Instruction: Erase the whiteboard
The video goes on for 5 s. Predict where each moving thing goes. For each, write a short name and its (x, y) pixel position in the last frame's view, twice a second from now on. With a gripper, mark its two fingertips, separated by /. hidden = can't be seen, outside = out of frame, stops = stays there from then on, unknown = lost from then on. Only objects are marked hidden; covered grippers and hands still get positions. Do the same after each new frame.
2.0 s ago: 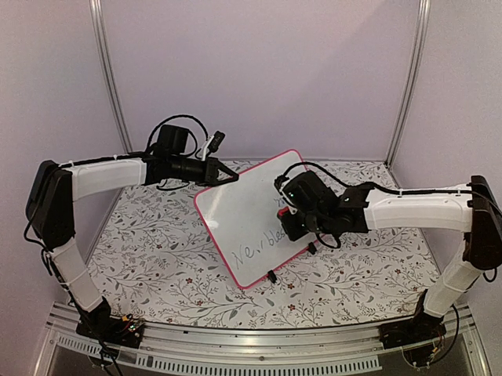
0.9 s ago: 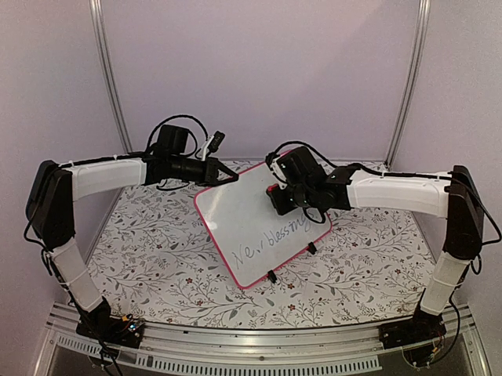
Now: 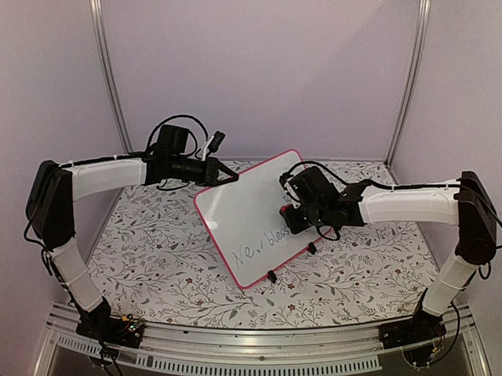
red and black eraser: (288, 215) (291, 219) (289, 209) (285, 194) (286, 197) (289, 203) (293, 211) (295, 205) (291, 184) (291, 194) (297, 204)
robot's right gripper: (288, 216)/(294, 214) (292, 221)/(298, 218) (290, 208)/(297, 206) (284, 192)/(291, 189) (286, 198)/(293, 195) (288, 204)/(294, 202) (293, 213)/(299, 211) (298, 213)/(304, 210) (290, 187)/(296, 184) (291, 196)/(297, 194) (298, 208)/(304, 206)

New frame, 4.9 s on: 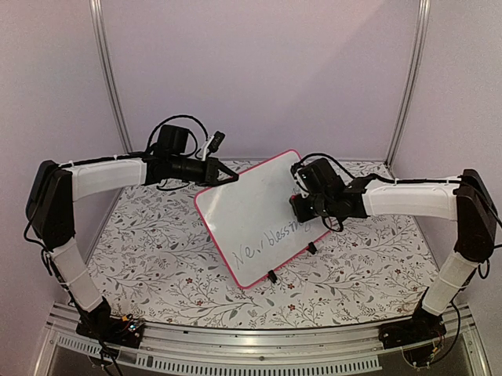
red and black eraser: (296, 204) (300, 204) (299, 190) (298, 188) (298, 193) (303, 201) (303, 202) (294, 188) (295, 190) (300, 200) (304, 197)
robot's right gripper: (297, 206)/(303, 204) (301, 211)/(307, 209) (298, 183)/(304, 181) (297, 190)/(303, 188) (297, 196)/(303, 194) (302, 206)/(308, 204) (307, 206)/(313, 203) (293, 176)/(300, 174) (293, 191)/(299, 189) (302, 206)/(308, 204) (304, 200)/(310, 197)

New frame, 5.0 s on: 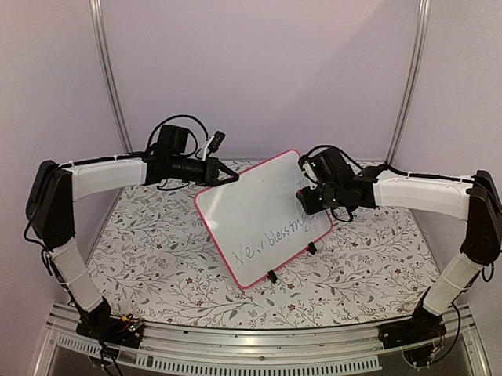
red and black eraser: (304, 197) (297, 176) (300, 182) (302, 187) (304, 192) (306, 197) (308, 202) (310, 206) (301, 186) (301, 198) (304, 203)
robot's right gripper: (304, 200)/(310, 197) (298, 177)/(304, 175) (301, 185)/(307, 183) (303, 189)/(309, 187) (305, 195)/(311, 193) (307, 200)/(313, 198) (309, 206)/(315, 204) (310, 209)/(316, 207) (300, 185)/(307, 183) (301, 201)/(307, 199) (304, 206)/(310, 204)

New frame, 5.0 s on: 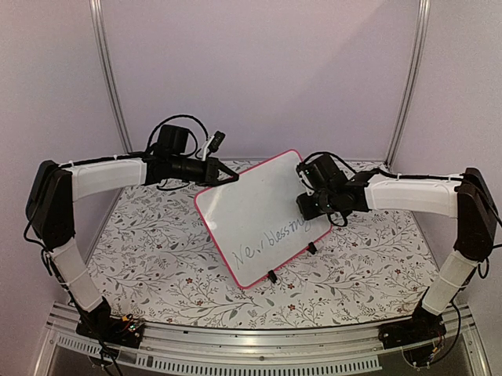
red and black eraser: (304, 203) (306, 206) (309, 210) (309, 195) (305, 179) (304, 184) (308, 193) (310, 201) (307, 206) (307, 201) (312, 169)
robot's right gripper: (304, 206)/(310, 203) (306, 209)/(312, 207) (309, 213)/(315, 211) (310, 197)/(316, 194) (302, 176)/(309, 174) (304, 184)/(310, 182) (309, 197)/(315, 196) (309, 205)/(315, 203) (305, 210)/(312, 208) (306, 202)/(312, 200) (310, 165)/(317, 163)

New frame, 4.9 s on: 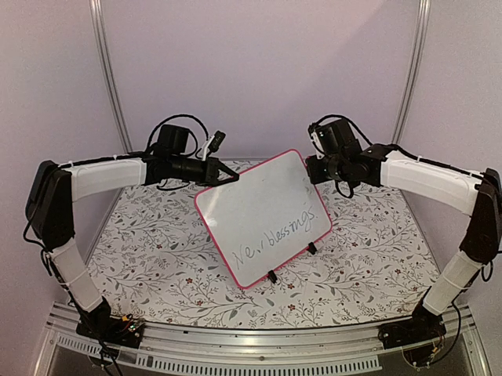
red and black eraser: (313, 168) (304, 176) (309, 187) (312, 194) (312, 190) (310, 185) (313, 189) (315, 196) (313, 196) (303, 193) (306, 202)
robot's right gripper: (312, 167)/(319, 165) (306, 177)/(312, 175) (309, 190)/(315, 187) (313, 198)/(319, 196) (311, 183)/(317, 181) (306, 178)/(312, 176) (312, 192)/(319, 190) (315, 199)/(321, 197) (317, 205)/(323, 203) (303, 194)/(309, 192) (307, 207)/(313, 205)

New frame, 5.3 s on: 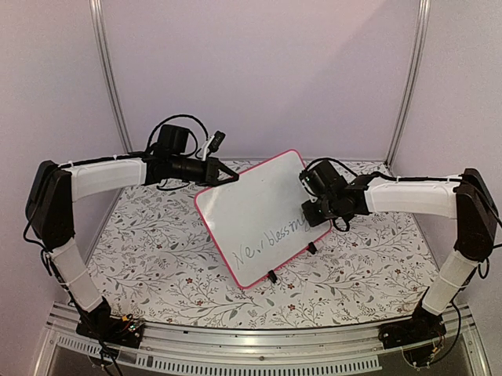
red and black eraser: (309, 209) (311, 197) (307, 198) (306, 201) (311, 210) (286, 212) (250, 245) (234, 259) (231, 263) (231, 265) (234, 274)
robot's right gripper: (311, 212)/(317, 209) (311, 200)/(318, 197) (307, 194)/(313, 191) (306, 201)/(312, 198) (313, 213)/(319, 210) (286, 209)/(292, 205) (248, 238)/(254, 232) (228, 247)/(234, 241) (230, 254)/(235, 248) (231, 254)/(236, 248) (236, 264)/(241, 258)

